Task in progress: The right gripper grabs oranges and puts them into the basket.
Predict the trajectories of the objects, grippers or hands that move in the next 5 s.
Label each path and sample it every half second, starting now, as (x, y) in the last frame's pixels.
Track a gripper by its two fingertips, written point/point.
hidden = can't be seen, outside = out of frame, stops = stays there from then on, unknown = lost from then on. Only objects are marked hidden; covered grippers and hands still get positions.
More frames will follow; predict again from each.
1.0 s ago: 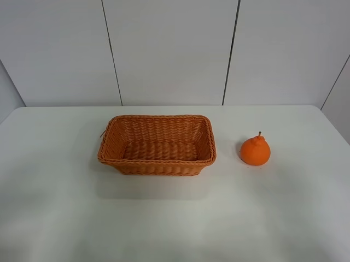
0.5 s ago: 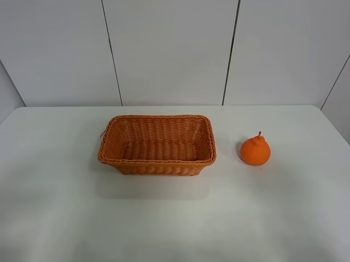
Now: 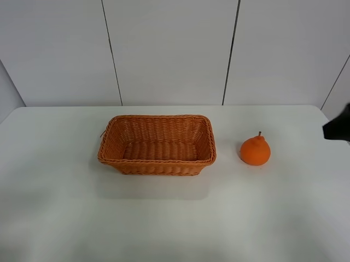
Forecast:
orange fruit with stem: (255, 151) (255, 151) (255, 151) (256, 151) (256, 152) (260, 134) (262, 99) (210, 105) (164, 130) (159, 143) (157, 147)
black robot gripper: outside (266, 127)/(303, 123) (249, 138)/(282, 134) (245, 150)/(274, 145) (245, 156)/(271, 150) (252, 138)/(270, 130) (256, 102)/(271, 94) (205, 108)/(218, 100) (159, 132)/(171, 124) (151, 142)/(168, 131) (148, 127)/(178, 112)

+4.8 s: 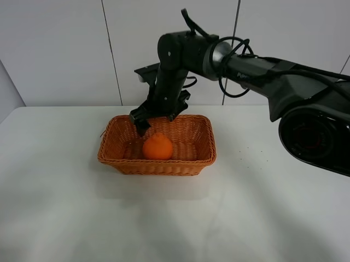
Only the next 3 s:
black robot gripper: (141, 136)/(171, 121) (164, 107)/(194, 95) (218, 95)/(249, 90) (256, 91)/(289, 90) (261, 92)/(296, 91) outside outside

